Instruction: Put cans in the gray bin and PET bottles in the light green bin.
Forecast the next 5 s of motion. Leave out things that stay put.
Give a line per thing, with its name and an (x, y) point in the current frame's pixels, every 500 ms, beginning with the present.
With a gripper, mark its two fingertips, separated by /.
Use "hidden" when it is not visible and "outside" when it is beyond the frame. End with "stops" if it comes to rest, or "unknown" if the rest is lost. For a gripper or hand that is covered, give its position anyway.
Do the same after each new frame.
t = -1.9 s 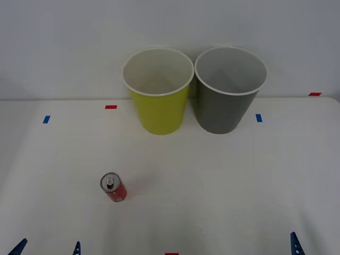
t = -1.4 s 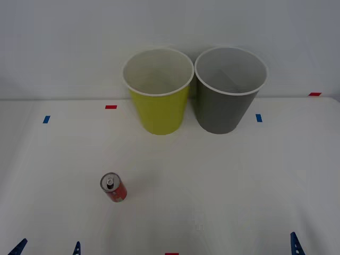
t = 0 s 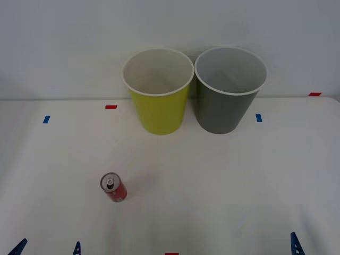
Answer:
robot's left gripper: (76, 245)/(27, 241) (76, 245)/(27, 241) (76, 245)/(27, 242) (83, 243)/(41, 226) (97, 241)/(65, 214) (107, 233)/(80, 204) (118, 223)/(93, 195) (117, 212)/(92, 186) (121, 203)/(96, 180) (130, 197)/(105, 174) (135, 196)/(111, 172)

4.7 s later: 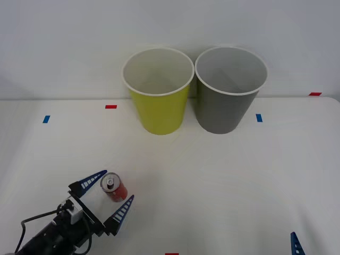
red soda can: (114, 187) (114, 187) (116, 189) (118, 190) (127, 181) (135, 170) (127, 152) (104, 120) (89, 76) (113, 41) (143, 13)
robot's left gripper: (132, 196)/(108, 173) (136, 195)/(111, 171) (130, 187)/(121, 178) (127, 183)/(126, 183) (137, 178)/(136, 177) (146, 162)/(146, 161) (142, 150)/(141, 149) (116, 116)/(115, 115) (106, 65)/(105, 64) (116, 32)/(115, 31) outside

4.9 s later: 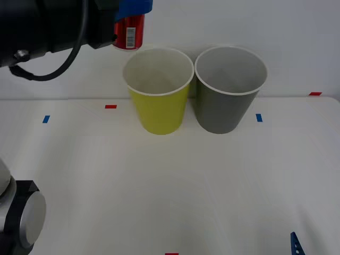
red soda can: (130, 16) (178, 5) (209, 1) (227, 5) (242, 12) (257, 18) hidden hidden hidden hidden hidden
robot's left gripper: outside outside outside outside (263, 2)/(262, 2) (263, 14)/(262, 13) (266, 13)/(255, 9) (282, 18)/(244, 4) (283, 18)/(244, 4) (270, 23)/(233, 5) (216, 24)/outside

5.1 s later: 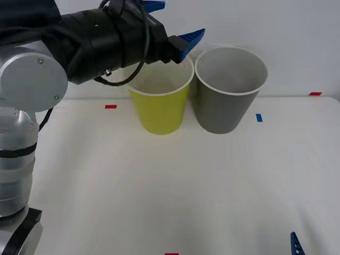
robot's left gripper: (201, 32)/(166, 7) (159, 74)/(124, 45) (134, 104)/(96, 78) (116, 104)/(74, 85) (99, 137)/(57, 124) (83, 161)/(38, 151) (69, 201)/(23, 195) (71, 220)/(24, 215) (70, 227)/(22, 222) stops

